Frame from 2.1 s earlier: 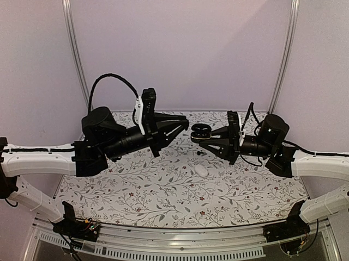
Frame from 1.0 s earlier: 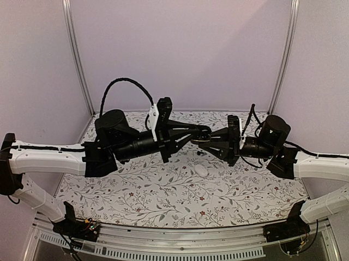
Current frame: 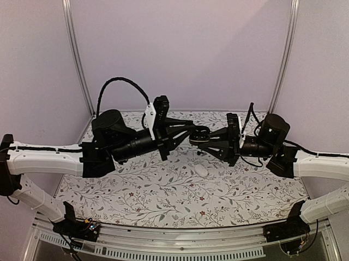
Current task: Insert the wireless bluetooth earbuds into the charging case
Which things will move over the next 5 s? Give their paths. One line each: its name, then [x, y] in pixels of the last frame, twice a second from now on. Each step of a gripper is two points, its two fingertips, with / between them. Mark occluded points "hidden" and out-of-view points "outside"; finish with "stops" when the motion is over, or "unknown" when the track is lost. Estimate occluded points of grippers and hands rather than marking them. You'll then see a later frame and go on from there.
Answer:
black charging case: [200, 135] [199, 135] [198, 134] [196, 133] [197, 129] [197, 129] [197, 128] [197, 129] [197, 129] stops
black earbud: [194, 130] [195, 131] [194, 129] [191, 128] [191, 126] [190, 125] [188, 125] [188, 125] [187, 127] [188, 129] [189, 130]
robot's left gripper: [193, 124]/[195, 127] [193, 126]/[195, 129] [192, 125]/[194, 128] [189, 124]/[191, 127] [187, 121]/[189, 124] [186, 121]/[189, 124] [184, 118]/[188, 122] [181, 117]/[190, 128] [180, 125]/[188, 141] [182, 128]/[188, 142] [186, 128]/[191, 140]
robot's right gripper: [199, 145]/[199, 138] [198, 145]/[198, 138] [198, 143]/[198, 137] [195, 141]/[196, 135] [196, 139]/[196, 134] [196, 138]/[196, 133] [196, 137]/[197, 132] [196, 137]/[197, 132] [197, 138]/[197, 133] [196, 140]/[197, 135] [196, 141]/[196, 136]

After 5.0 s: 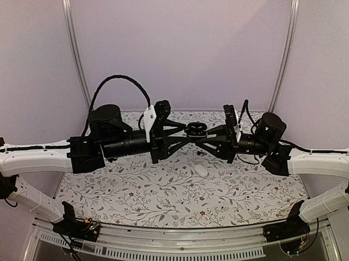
black charging case: [197, 132] [197, 131] [198, 130] [198, 129] [198, 136] [198, 143] [198, 154] [198, 164] [198, 170] [196, 173] [196, 173]
black earbud: [189, 130] [190, 130] [191, 129] [192, 128] [193, 135] [193, 142] [193, 154] [193, 165] hidden hidden hidden
robot's left gripper: [186, 128]/[191, 140] [186, 128]/[191, 139] [186, 131]/[190, 141] [188, 133]/[191, 143] [190, 137]/[194, 147] [172, 132]/[176, 146] [171, 150]/[170, 165] [185, 168]/[182, 181] [186, 166]/[182, 182] [188, 164]/[185, 180] [189, 165]/[186, 181]
robot's right gripper: [196, 141]/[196, 136] [197, 140]/[197, 135] [198, 138]/[198, 133] [198, 138]/[198, 133] [198, 138]/[198, 133] [198, 146]/[198, 141] [203, 167]/[201, 162] [204, 175]/[201, 171] [202, 180]/[199, 176] [200, 182]/[197, 177] [199, 183]/[196, 178]

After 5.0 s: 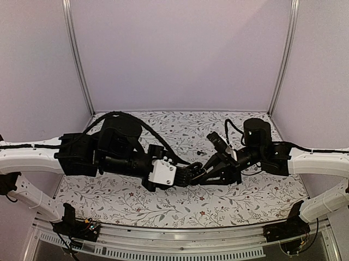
black charging case: [196, 173] [195, 175] [194, 176] [194, 176] [194, 177] [193, 178] [192, 180] stops
robot's left gripper: [189, 165]/[186, 181] [191, 166]/[187, 183] [191, 162]/[186, 184] [187, 164]/[183, 185] [189, 165]/[185, 186] [189, 166]/[185, 187] [193, 170]/[188, 190] [188, 162]/[183, 186] [184, 165]/[180, 188] [187, 167]/[182, 189] [188, 167]/[183, 189]
robot's right gripper: [199, 183]/[196, 178] [199, 184]/[196, 180] [198, 184]/[195, 180] [198, 185]/[195, 180] [198, 186]/[195, 182] [197, 188]/[194, 183] [197, 189]/[194, 184] stops

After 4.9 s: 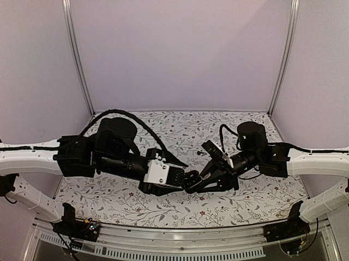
black charging case: [191, 182] [190, 181] [190, 182] [189, 182] [189, 182] [189, 181] [188, 181] [189, 181] [189, 181] [189, 181] [192, 169]
black earbud: [187, 183] hidden [185, 184] [185, 184] [185, 184] [184, 183] [184, 182] [184, 183] [184, 182] hidden [187, 170]
robot's left gripper: [187, 167]/[182, 189] [190, 168]/[185, 189] [191, 167]/[187, 190] [184, 151]/[181, 181] [185, 159]/[180, 188] [186, 162]/[182, 189] [187, 162]/[183, 188] [188, 163]/[185, 188] [191, 162]/[188, 187] [196, 156]/[195, 181] [178, 142]/[176, 173]
robot's right gripper: [196, 191]/[193, 186] [195, 191]/[192, 186] [195, 190]/[192, 185] [194, 192]/[191, 187] [194, 191]/[191, 186] [193, 190]/[191, 185] [193, 190]/[190, 185] [193, 190]/[191, 185] [193, 190]/[191, 185] [193, 190]/[190, 185] [195, 178]/[193, 173]

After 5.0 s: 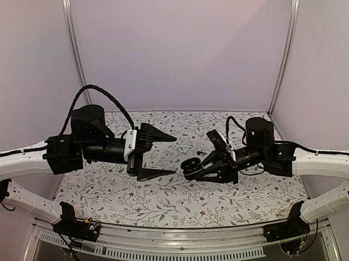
black charging case: [192, 169] [192, 164] [192, 164] [193, 164] [195, 157] stops
black earbud: [187, 170] [187, 164] [187, 165] [188, 164] [190, 157] [192, 154] stops
robot's left gripper: [177, 141]/[175, 173] [186, 160]/[183, 186] [188, 160]/[186, 184] [188, 169]/[184, 189] [182, 149]/[183, 164] [184, 148]/[187, 157] [186, 147]/[189, 155] [187, 148]/[189, 154] [188, 150]/[189, 155] stops
robot's right gripper: [196, 177]/[194, 172] [195, 172]/[193, 167] [195, 173]/[194, 168] [196, 173]/[195, 167] [196, 166]/[196, 161] [198, 161]/[200, 156] [198, 163]/[199, 158] stops

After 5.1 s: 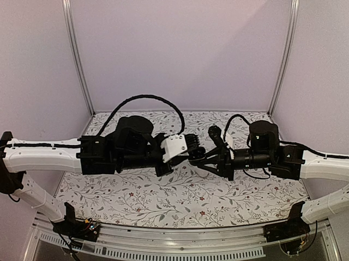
black charging case: [197, 156] [197, 157] [196, 161] [204, 153] [214, 142] [222, 137] [228, 135] stops
black earbud: [192, 155] hidden hidden hidden [214, 136] [218, 135] [224, 133] stops
robot's left gripper: [188, 150]/[190, 157] [190, 153]/[192, 159] [191, 158]/[192, 163] [188, 170]/[188, 174] [170, 133]/[174, 147] [181, 132]/[187, 140] [193, 144]/[198, 149] [197, 148]/[201, 151] [197, 152]/[201, 154] stops
robot's right gripper: [197, 165]/[199, 160] [198, 165]/[199, 160] [198, 169]/[199, 164] [198, 169]/[199, 164] [208, 154]/[210, 150] [226, 140]/[228, 138] [229, 140]/[231, 138] stops

